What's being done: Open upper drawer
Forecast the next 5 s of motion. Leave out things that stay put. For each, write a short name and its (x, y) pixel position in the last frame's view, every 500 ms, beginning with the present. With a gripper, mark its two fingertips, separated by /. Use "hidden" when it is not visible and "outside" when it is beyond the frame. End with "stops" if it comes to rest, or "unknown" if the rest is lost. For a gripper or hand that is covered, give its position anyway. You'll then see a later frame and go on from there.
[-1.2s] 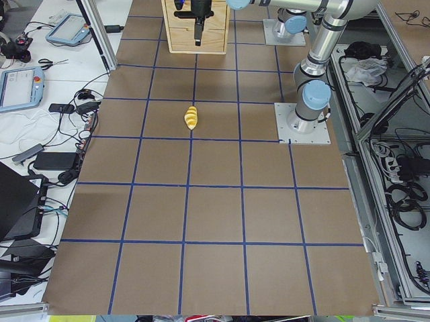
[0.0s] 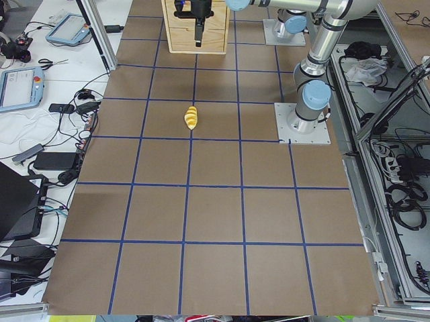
robot's left gripper: (198, 47)/(200, 34) (197, 50)/(199, 36) (189, 47)/(188, 31) (186, 34)/(184, 17) (194, 28)/(192, 12) (195, 30)/(194, 14) stops

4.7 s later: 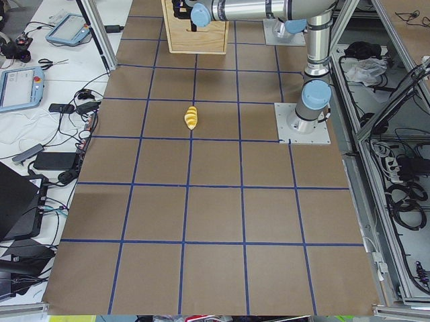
wooden drawer with black handle: (196, 8) (196, 9) (196, 10) (195, 12) (195, 15) (195, 18) (195, 23) (195, 25) (194, 28) stops
robot's left gripper: (195, 31)/(194, 15) (195, 33)/(194, 17) (194, 35)/(195, 19) (191, 39)/(192, 23) (189, 42)/(190, 27) (189, 46)/(189, 30) (190, 50)/(192, 35) (192, 56)/(194, 41) (191, 58)/(193, 43) (196, 53)/(198, 37) (205, 50)/(206, 37)

